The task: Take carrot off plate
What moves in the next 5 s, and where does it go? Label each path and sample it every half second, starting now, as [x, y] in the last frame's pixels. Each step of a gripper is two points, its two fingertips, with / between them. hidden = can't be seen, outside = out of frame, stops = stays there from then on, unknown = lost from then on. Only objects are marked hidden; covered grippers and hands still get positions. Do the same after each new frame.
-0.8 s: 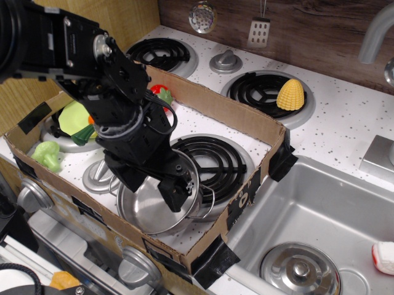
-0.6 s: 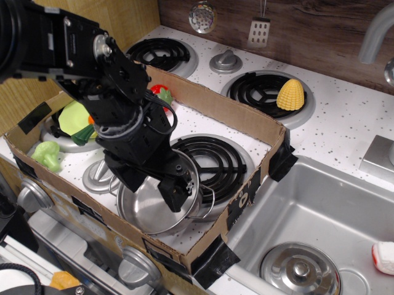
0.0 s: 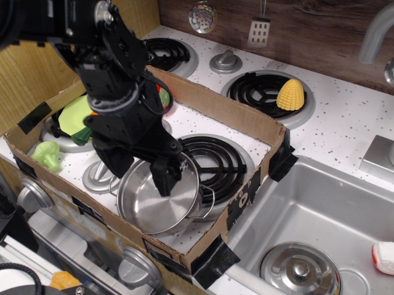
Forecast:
orange toy carrot with green stem: [102, 118] [102, 118] [102, 118] [102, 118] [102, 118] [103, 114] [102, 101] [133, 87] [177, 112] [196, 131] [203, 143]
black robot gripper: [119, 176]/[165, 195] [99, 129]/[144, 146] [92, 123]/[134, 138] [85, 116]/[123, 130] [83, 116]/[116, 127] [89, 119]/[113, 128] [88, 107]/[114, 116] [119, 96]/[149, 100] [169, 128]/[192, 118] [190, 150]/[212, 134] [192, 157]/[223, 140]

